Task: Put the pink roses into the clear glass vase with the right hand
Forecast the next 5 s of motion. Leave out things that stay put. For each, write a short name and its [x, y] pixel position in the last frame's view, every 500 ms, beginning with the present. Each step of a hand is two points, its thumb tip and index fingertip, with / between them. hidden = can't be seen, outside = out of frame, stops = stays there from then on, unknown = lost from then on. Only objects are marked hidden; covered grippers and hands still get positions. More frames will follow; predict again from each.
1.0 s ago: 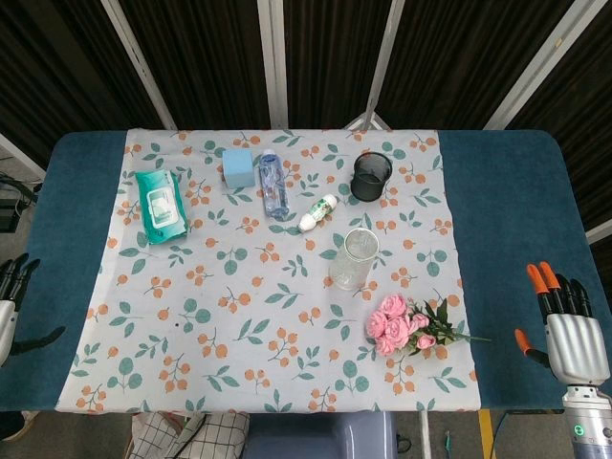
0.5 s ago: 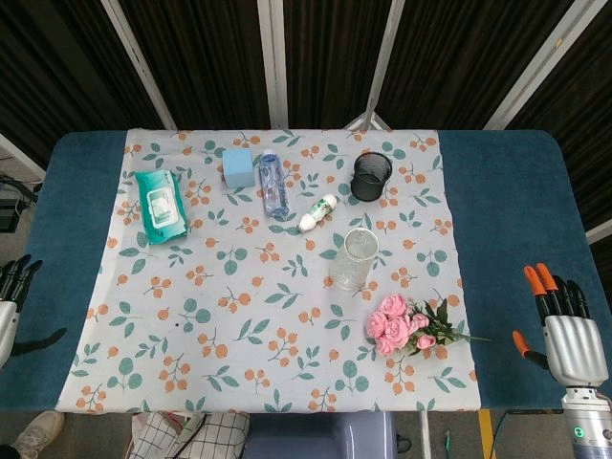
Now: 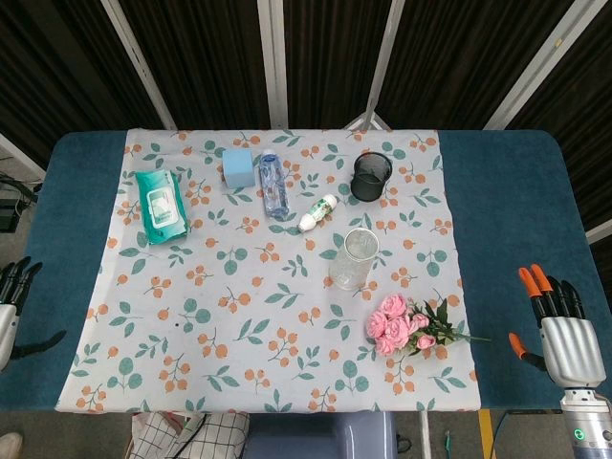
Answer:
pink rose bouquet: [411, 327] [411, 327] [411, 327] [409, 326] [407, 329] [447, 264] [460, 205] [415, 176] [394, 169] [387, 190] [366, 207]
left robot hand: [65, 332]/[41, 263] [68, 333]/[45, 264] [68, 334]/[46, 265] [69, 333]/[49, 264] [70, 332]/[50, 264] [70, 333]/[50, 265] [71, 333]/[51, 265] [70, 334]/[51, 266] [70, 334]/[51, 265] [73, 335]/[55, 267] [76, 339]/[60, 270]
right robot hand: [512, 335]/[521, 270] [471, 354]/[467, 288] [423, 356]/[414, 295] [403, 350]/[393, 295] [402, 344]/[393, 305] [445, 285]/[447, 253] [455, 225]/[462, 202] [410, 195]/[418, 175] [389, 183]/[396, 167] [382, 200]/[387, 184] [361, 217]/[368, 195]

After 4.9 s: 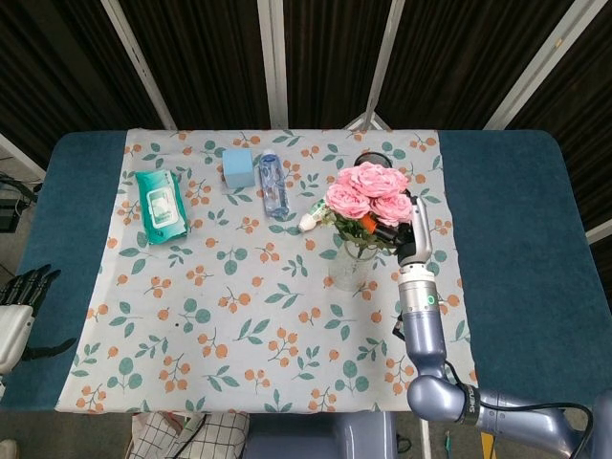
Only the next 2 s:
right robot hand: [362, 217]/[368, 199] [357, 216]/[367, 178] [351, 222]/[377, 166] [355, 236]/[384, 178] [410, 266]/[440, 199]

